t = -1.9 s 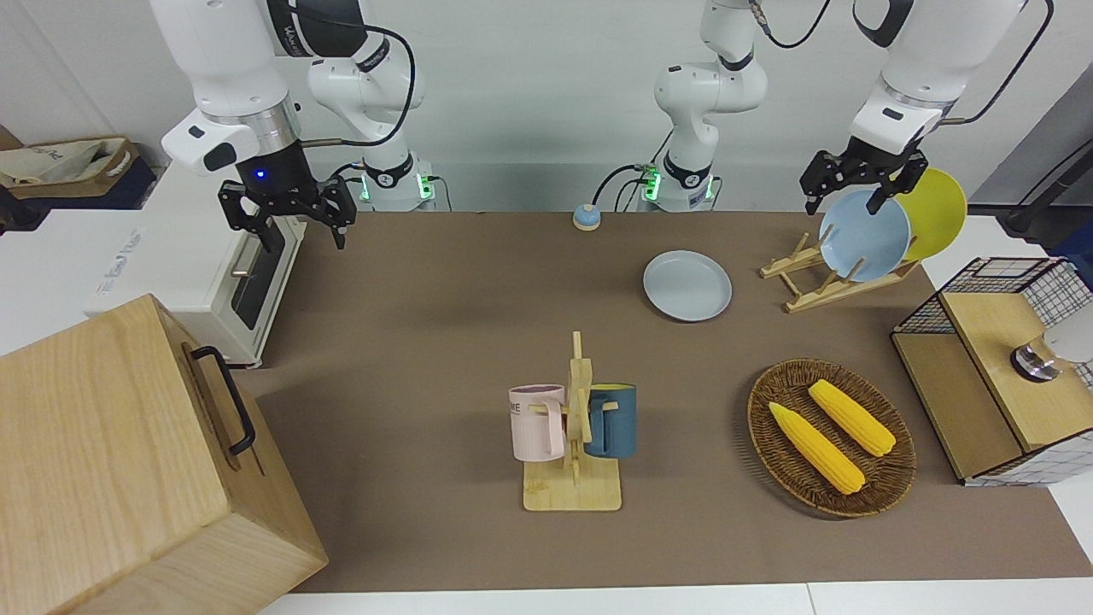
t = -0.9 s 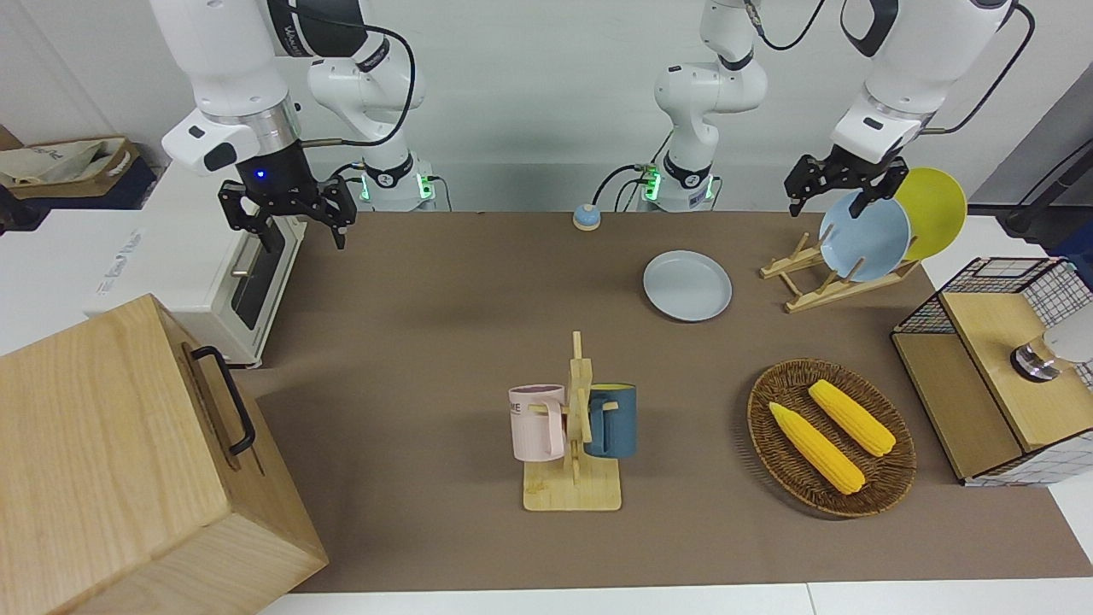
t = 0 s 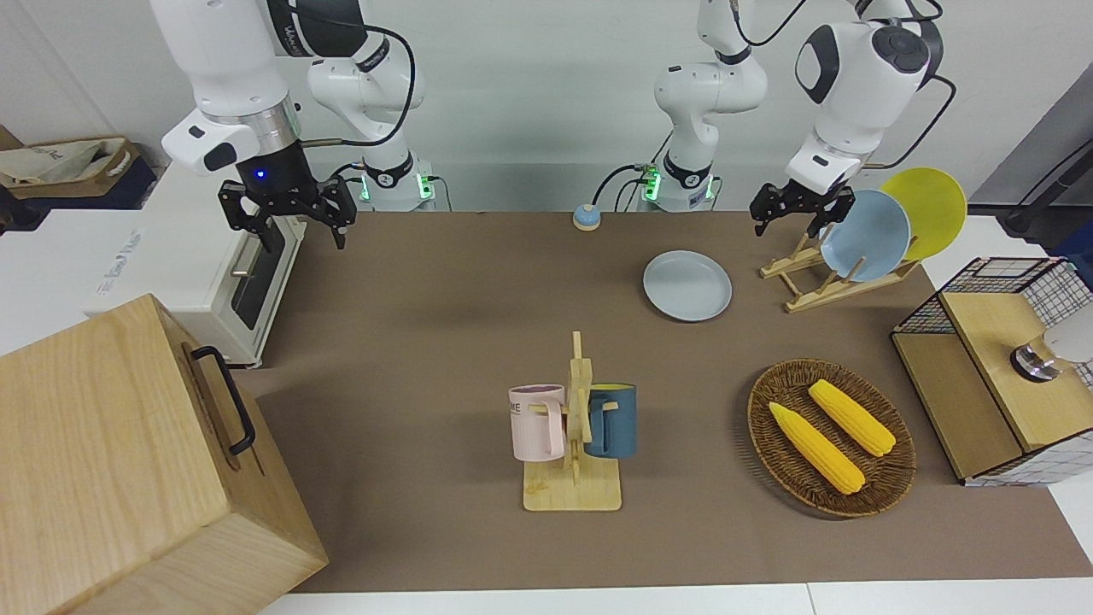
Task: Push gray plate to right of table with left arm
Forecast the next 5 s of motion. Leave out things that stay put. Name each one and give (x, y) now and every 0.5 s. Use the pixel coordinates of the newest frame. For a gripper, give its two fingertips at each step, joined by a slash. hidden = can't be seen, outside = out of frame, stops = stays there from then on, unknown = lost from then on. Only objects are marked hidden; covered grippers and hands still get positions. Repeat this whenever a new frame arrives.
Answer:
gray plate: (688, 285) (688, 285) (688, 285) (688, 285) (688, 285) (688, 285) (687, 287) (688, 290) (650, 294) (609, 297) (569, 301)
robot's left gripper: (757, 232)/(806, 234) (742, 252)/(787, 253) (729, 263)/(773, 264) (716, 275)/(758, 277) (710, 284)/(750, 285) (709, 286)/(747, 288) (723, 292)/(729, 293) (725, 293)/(726, 293) (699, 295)/(700, 295) (652, 293)/(652, 293) (607, 296)/(607, 296)

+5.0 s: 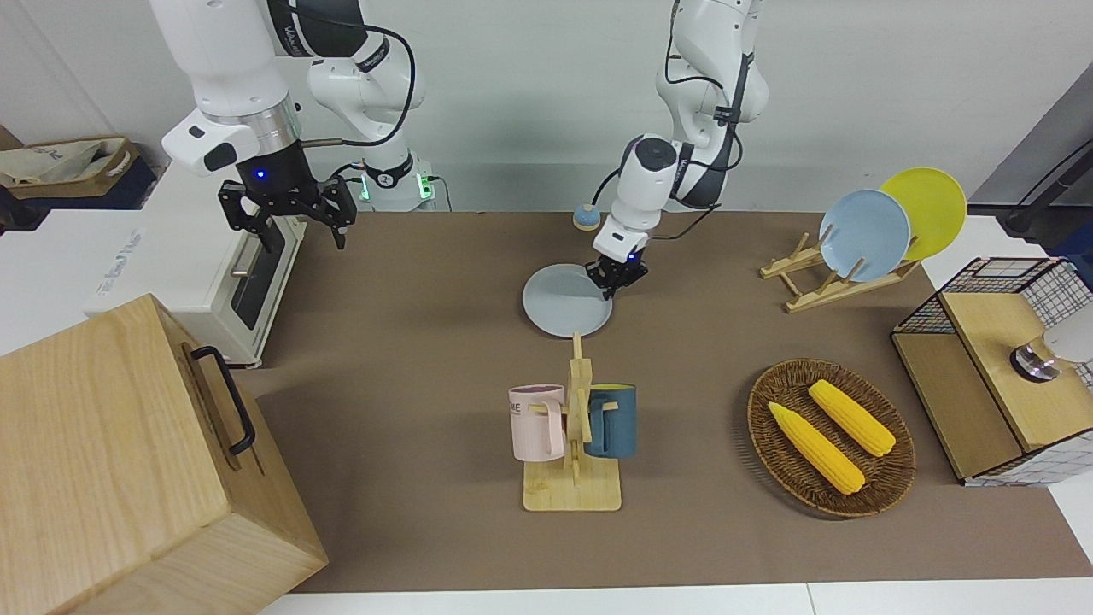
gray plate: (569, 301) (530, 302) (491, 303) (454, 304) (449, 305) stops
robot's left gripper: (607, 296)/(607, 296) (558, 295)/(558, 295) (516, 292)/(516, 292) (492, 295)/(493, 295) (484, 297)/(485, 296) (469, 298)/(499, 293) (467, 297)/(507, 290) (491, 295)/(533, 289) (548, 277)/(592, 273) (599, 259)/(645, 257) (651, 245)/(699, 245)

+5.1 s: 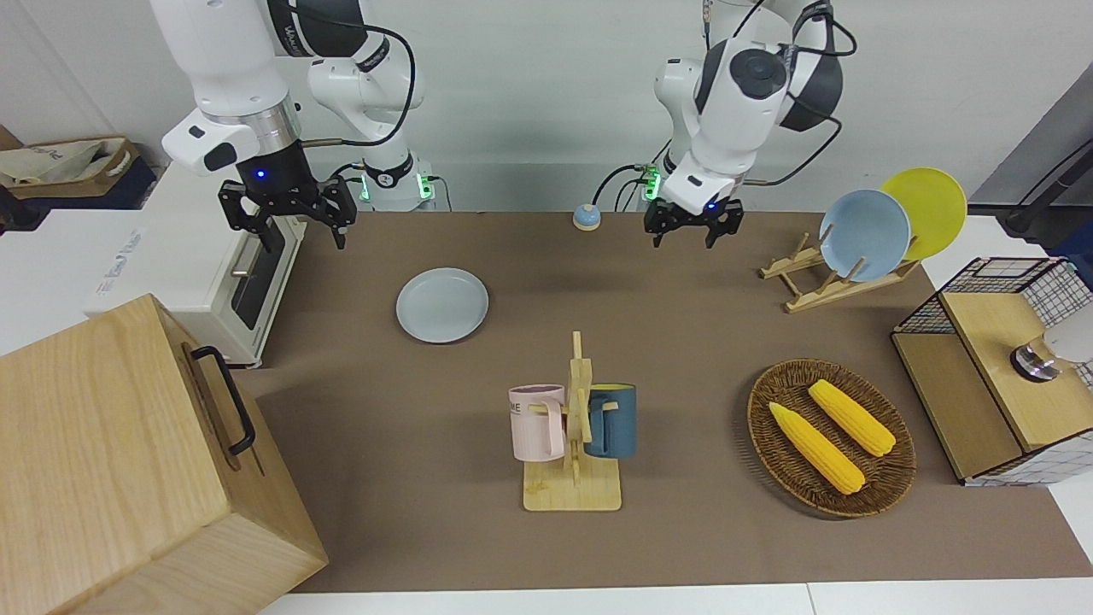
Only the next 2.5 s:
robot's left gripper: (659, 242)/(707, 243) (716, 228)/(767, 231) (747, 225)/(799, 229) (768, 221)/(820, 225) (781, 213)/(835, 216) (777, 210)/(831, 214)

